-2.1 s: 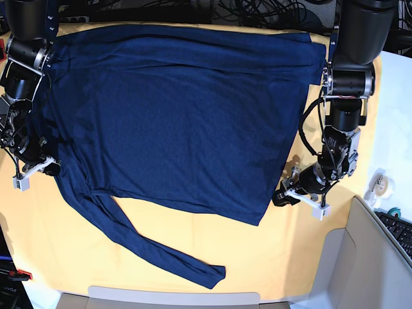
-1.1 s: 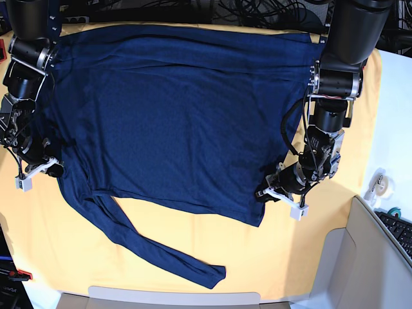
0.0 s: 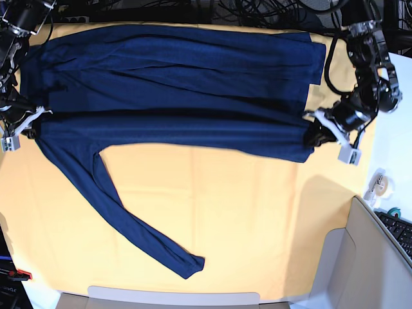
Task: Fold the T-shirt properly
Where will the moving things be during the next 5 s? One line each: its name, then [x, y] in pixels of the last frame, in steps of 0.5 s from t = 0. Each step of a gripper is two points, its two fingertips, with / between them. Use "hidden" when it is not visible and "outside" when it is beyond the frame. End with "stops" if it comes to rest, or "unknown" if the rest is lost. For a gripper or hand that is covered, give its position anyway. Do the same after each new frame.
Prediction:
navy long-sleeved shirt: [165, 101] [162, 89] [161, 89] [161, 89] [161, 89] [161, 89] [162, 87] [164, 84] [167, 81] stops
robot's left gripper: [307, 149]/[307, 148] [303, 116]/[303, 116] [305, 101]/[297, 99] [305, 103]/[297, 100] [314, 118]/[306, 116] [314, 117]/[307, 115] [314, 116]/[306, 114] [313, 115]/[306, 113] [313, 115]/[305, 113] [310, 114]/[302, 112] [309, 114]/[302, 112]
robot's right gripper: [39, 134]/[38, 134] [49, 106]/[48, 106] [55, 100]/[42, 102] [26, 121]/[8, 122] [82, 167]/[65, 166] [106, 180]/[91, 179] [104, 170]/[103, 171] [120, 128]/[118, 129] [148, 63]/[146, 65] [183, 50]/[168, 63] [154, 132]/[133, 138]

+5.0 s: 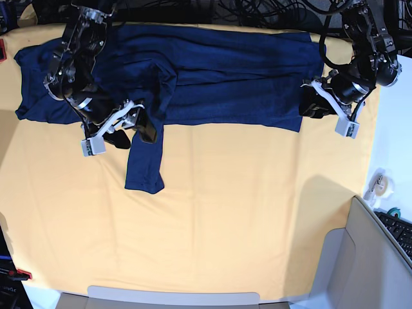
robot's left gripper: [309, 114]/[302, 112] [308, 111]/[301, 109] [309, 112]/[301, 110] [309, 113]/[301, 111] [326, 122]/[318, 121] [343, 123]/[335, 123] [342, 123]/[335, 123] [344, 123]/[337, 123] [361, 94]/[353, 95] [325, 94]/[318, 94] [313, 95]/[306, 95]
robot's right gripper: [154, 132]/[133, 138] [143, 163]/[129, 153] [143, 181]/[132, 165] [175, 164]/[174, 164] [259, 113]/[258, 113] [280, 92]/[279, 93] [296, 72]/[293, 77] [291, 105]/[272, 125] [151, 148]/[133, 146] [105, 133]/[88, 127] [98, 130]/[82, 124]

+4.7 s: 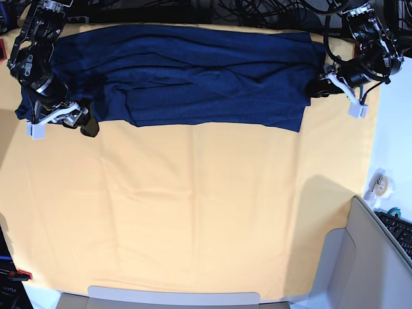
navy long-sleeved shirt: [170, 77] [170, 77] [170, 77] [170, 77] [170, 77] [170, 77] [168, 77] [158, 77] [132, 77] [122, 76] [118, 76]
robot's left gripper: [318, 93]/[311, 93] [315, 96]/[304, 96] [325, 94]/[314, 96] [328, 96]/[316, 97] [305, 90]/[293, 90] [293, 87]/[281, 86] [287, 82]/[286, 82] [252, 86]/[251, 85] [180, 81]/[179, 80] [157, 87]/[156, 85] [142, 99]/[141, 97]
robot's right gripper: [98, 129]/[82, 123] [98, 129]/[82, 122] [99, 124]/[83, 118] [100, 124]/[84, 118] [100, 124]/[84, 118] [100, 122]/[84, 116] [100, 121]/[84, 115] [62, 121]/[47, 113] [43, 106]/[30, 96] [40, 95]/[29, 83] [42, 95]/[31, 82]

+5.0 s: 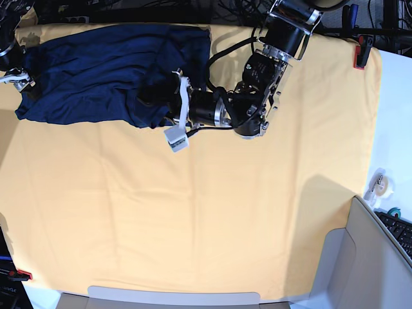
robot's left gripper: [142, 99]/[141, 97] [146, 97]/[145, 96] [126, 102]/[121, 91] [115, 92]/[113, 86] [189, 114]/[189, 114] [193, 92]/[193, 91] [177, 75]/[177, 75] [164, 73]/[164, 72] [177, 85]/[177, 85] [183, 95]/[182, 95] [171, 81]/[171, 81]

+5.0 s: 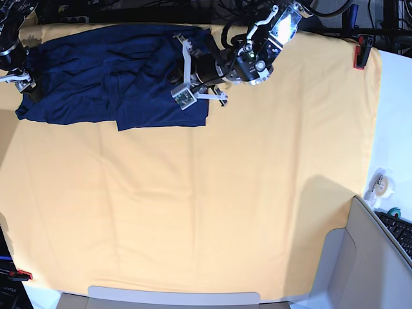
robot's left gripper: [171, 81]/[171, 81] [143, 48]/[143, 48] [171, 93]/[171, 92] [183, 85]/[183, 85] [180, 77]/[180, 76] [139, 50]/[139, 50] [159, 80]/[158, 79] [148, 76]/[148, 76] [114, 81]/[113, 80] [142, 77]/[142, 77] [131, 71]/[130, 71]

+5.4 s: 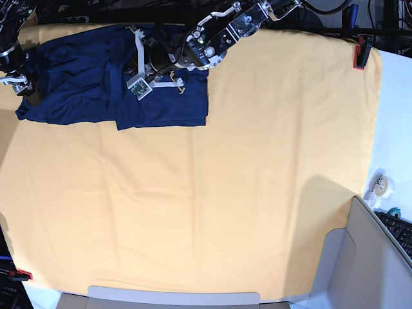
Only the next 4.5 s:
navy long-sleeved shirt: [118, 77] [118, 77] [118, 77] [118, 77] [118, 77] [119, 76] [122, 76] [126, 77] [149, 76] [153, 75]
robot's left gripper: [128, 71]/[128, 71] [112, 57]/[112, 57] [121, 94]/[121, 93] [179, 116]/[171, 111] [183, 118]/[175, 112] [183, 118]/[176, 112] [183, 116]/[176, 111] [183, 114]/[176, 108] [229, 130]/[221, 126] [238, 130]/[230, 127]
robot's right gripper: [43, 98]/[35, 85] [43, 98]/[35, 85] [42, 98]/[33, 84] [15, 95]/[0, 89] [26, 83]/[26, 83] [55, 89]/[55, 89] [65, 86]/[53, 83] [62, 79]/[62, 79] [133, 95]/[133, 95] [182, 86]/[182, 86]

